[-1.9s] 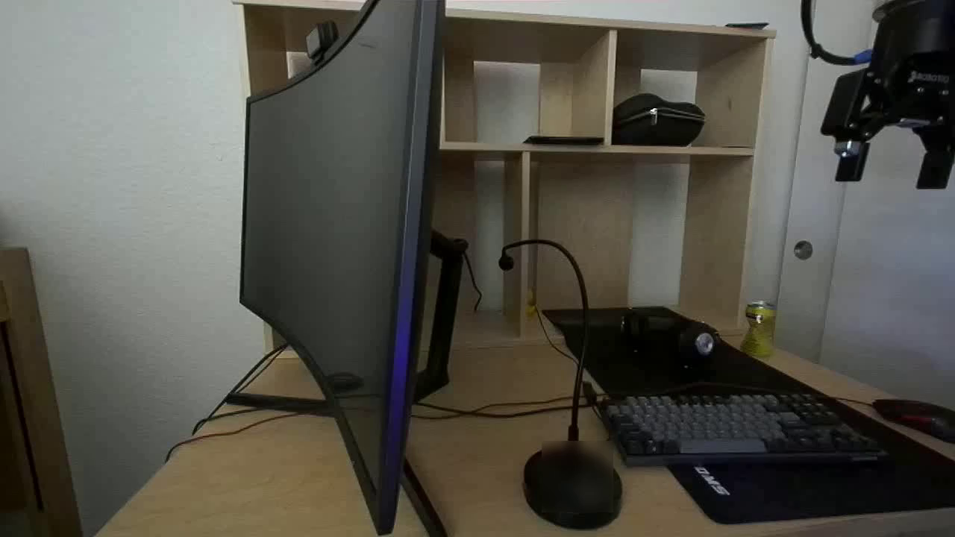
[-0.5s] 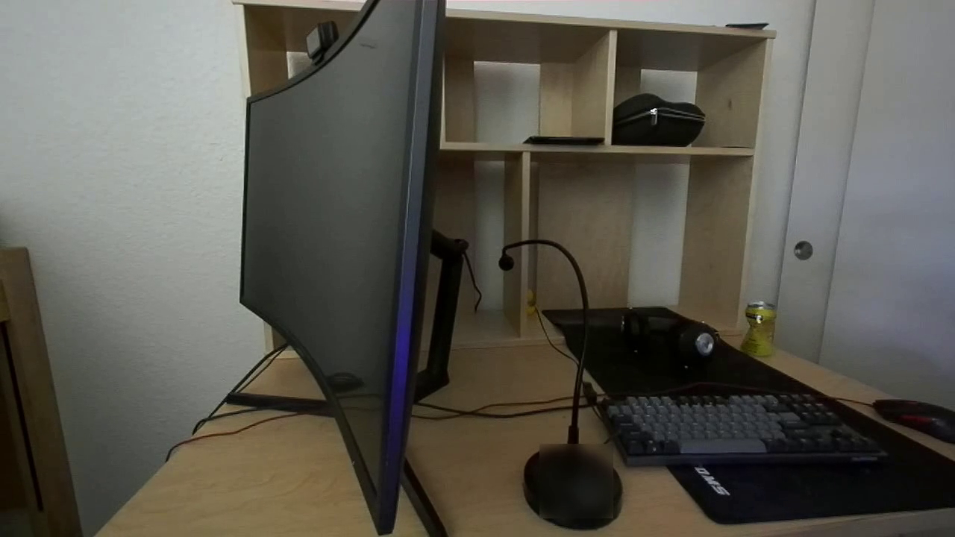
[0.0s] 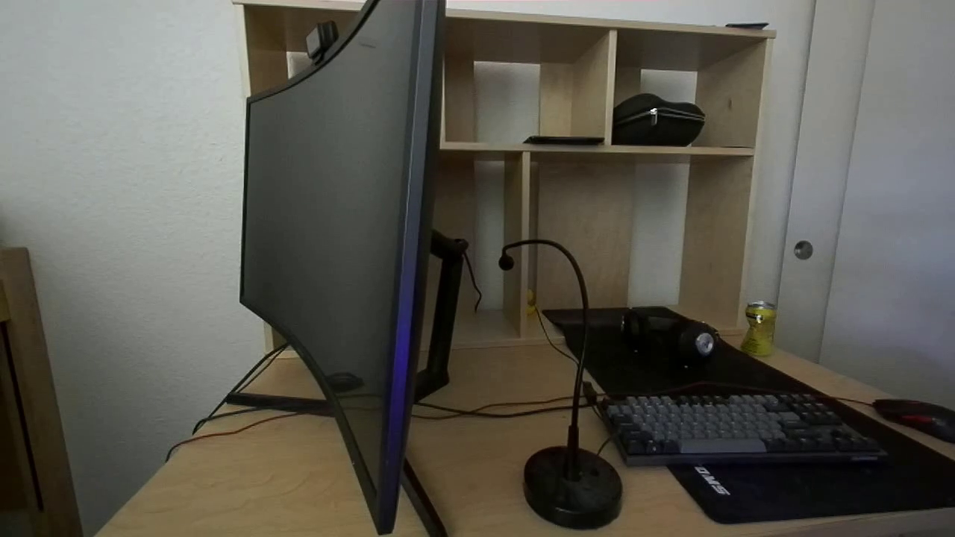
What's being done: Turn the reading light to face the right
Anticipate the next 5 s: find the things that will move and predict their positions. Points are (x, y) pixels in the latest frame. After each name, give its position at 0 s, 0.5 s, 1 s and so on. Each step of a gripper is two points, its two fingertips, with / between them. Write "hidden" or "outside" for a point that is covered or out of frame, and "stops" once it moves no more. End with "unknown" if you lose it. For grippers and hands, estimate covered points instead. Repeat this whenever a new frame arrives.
black gooseneck reading light: (569, 406) (569, 406) (569, 406) (569, 406) (569, 406) (569, 406) (569, 406) (569, 406) (567, 407) (564, 408) (567, 381)
gripper: outside outside outside (648, 32)/outside (621, 109)/(548, 85) (590, 189)/(530, 176) (580, 222)/(524, 213) (572, 252)/(519, 244) (573, 268)/(531, 262) (562, 271)/(548, 269) (579, 276)/(575, 276)

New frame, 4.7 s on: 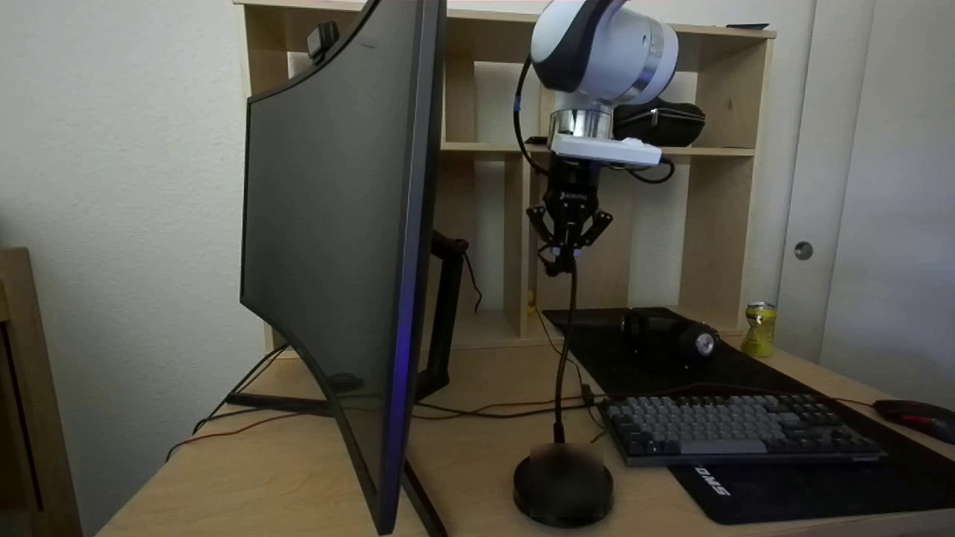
black gooseneck reading light: (563, 409) (569, 368) (575, 327) (573, 323) (565, 345) (560, 365) (586, 352) (614, 371) (607, 371) (605, 380) (596, 378)
gripper: (565, 271)/(559, 271) (582, 274)/(578, 274) (577, 234)/(573, 234) (542, 230)/(539, 230) (511, 242)/(508, 241) (558, 240)/(555, 239) (585, 232)/(582, 230) (590, 238)/(587, 235) (584, 232)/(582, 228) (583, 231)/(581, 226) (567, 226)/(566, 222)

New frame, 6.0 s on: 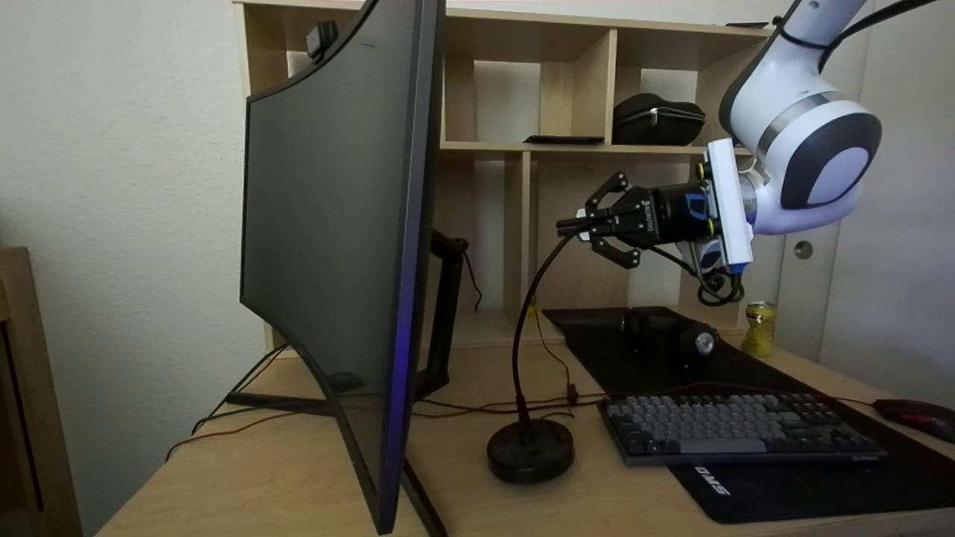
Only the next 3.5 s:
black gooseneck reading light: (576, 370) (576, 370) (560, 366) (557, 367) (557, 368) (557, 371) (561, 373) (574, 372)
gripper: (557, 231)/(557, 227) (557, 231)/(557, 226) (550, 229)/(550, 225) (549, 232)/(549, 228) (552, 245)/(553, 232) (590, 284)/(575, 244) (646, 308)/(600, 266) (616, 286)/(582, 237)

